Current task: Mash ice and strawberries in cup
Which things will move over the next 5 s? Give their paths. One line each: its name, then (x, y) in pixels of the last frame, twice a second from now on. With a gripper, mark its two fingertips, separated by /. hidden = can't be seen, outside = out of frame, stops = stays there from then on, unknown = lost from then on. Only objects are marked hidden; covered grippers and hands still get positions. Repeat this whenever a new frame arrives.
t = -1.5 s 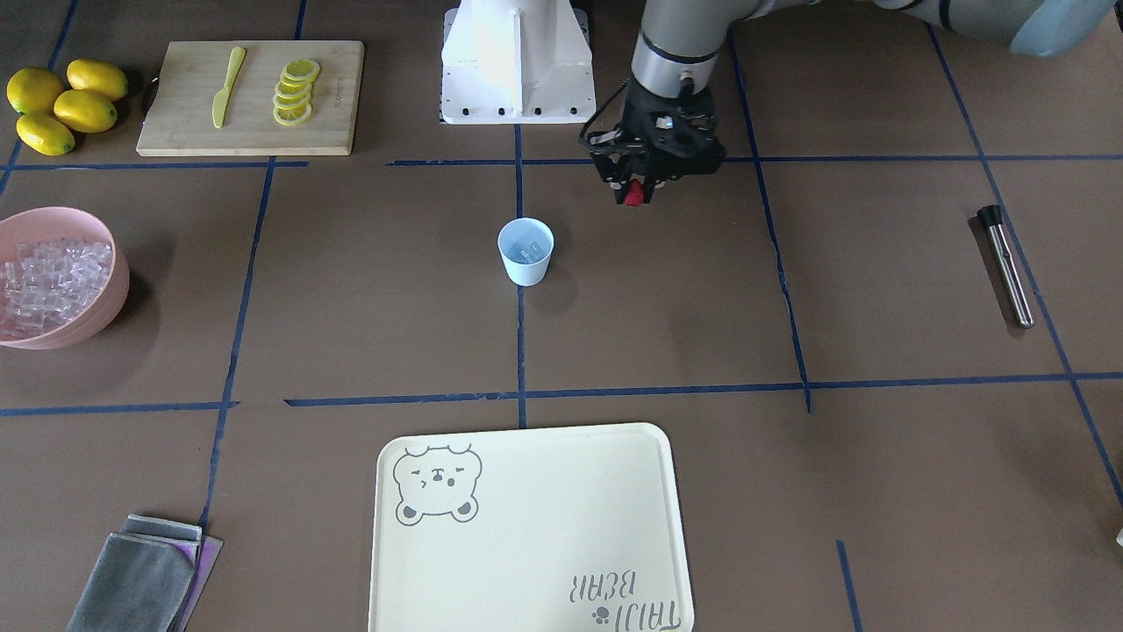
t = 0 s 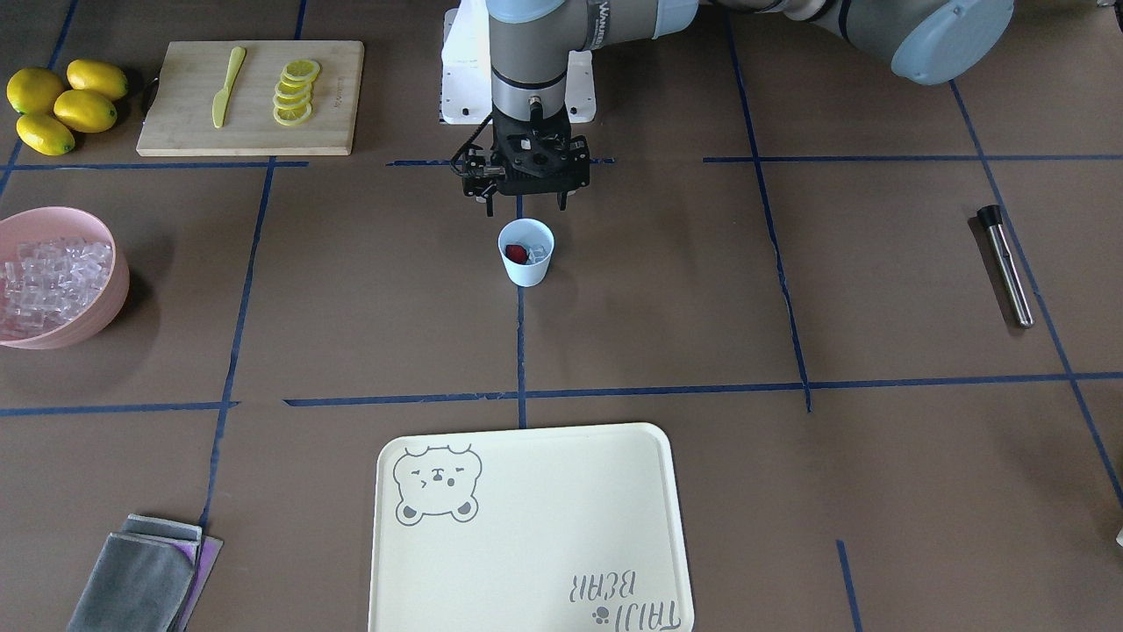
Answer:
steel muddler with black tip: (1007, 265) (1007, 265) (1007, 265) (1007, 265) (1007, 265) (1007, 265) (1007, 265) (1007, 265) (1006, 267) (1004, 268) (971, 288)
robot's left gripper: (559, 207)/(494, 212) (698, 213)/(630, 207) (956, 226)/(881, 216) outside/(1087, 185) outside/(1120, 179) outside/(1087, 234) (1073, 271)/(1016, 267) (1052, 289)/(997, 284) (1042, 291)/(992, 286) (1020, 293)/(1003, 291) (996, 306)/(977, 301)

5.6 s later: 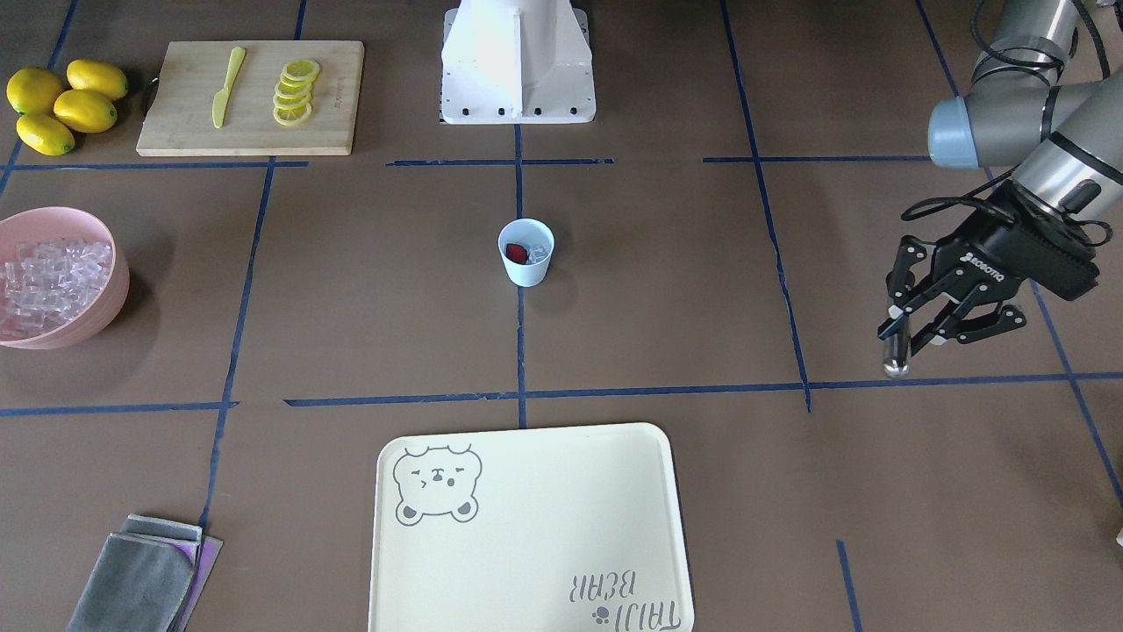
steel muddler with black tip: (898, 330) (714, 272) (583, 229) (562, 217) (542, 204) (525, 194) (521, 191) (520, 191) (521, 194) (522, 197) (533, 203)
robot's left gripper: (900, 352)/(879, 337) (720, 303)/(702, 281) (540, 201)/(529, 180) (503, 135)/(493, 115) (517, 166)/(508, 149) (523, 187)/(514, 171) (514, 181)/(505, 165) (522, 192)/(513, 176) (522, 193)/(513, 177) (518, 186)/(507, 170) (488, 171)/(476, 155)

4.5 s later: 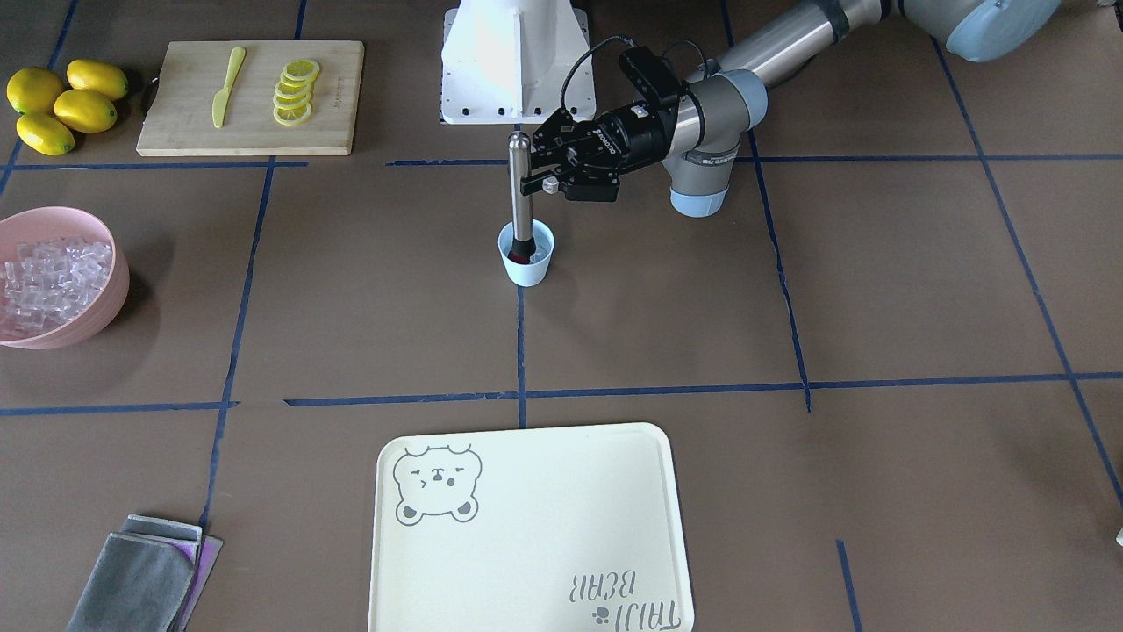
steel muddler with black tip: (521, 197) (532, 202) (543, 208) (578, 219) (706, 252) (837, 273) (980, 261) (1079, 247) (1077, 228) (1073, 212) (1044, 229)
robot's left gripper: (519, 187)/(508, 171) (491, 172)/(478, 156) (497, 193)/(484, 179) (551, 230)/(538, 219) (668, 284)/(653, 274) (827, 310)/(805, 299) (987, 318)/(959, 310) (1106, 269)/(1079, 266) (1111, 229)/(1089, 231) (1092, 241)/(1072, 243) (1045, 267)/(1027, 268)

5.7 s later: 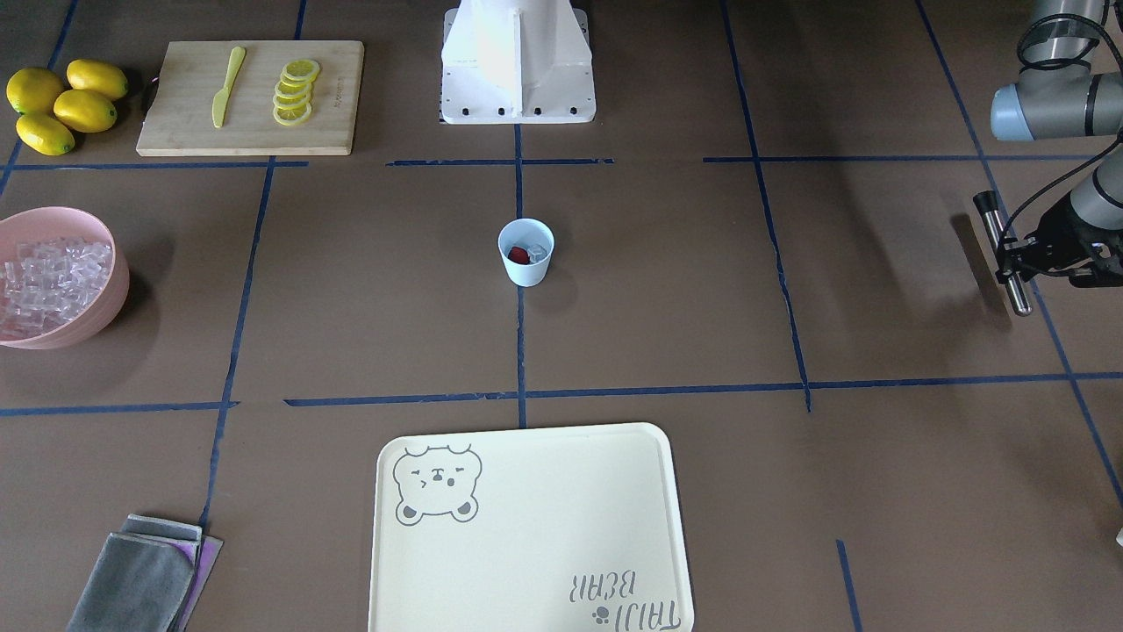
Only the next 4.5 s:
robot's left gripper: (1017, 278)/(1000, 279) (1016, 279)/(997, 279) (1037, 277)/(980, 275) (1094, 260)/(1032, 251) outside outside stops

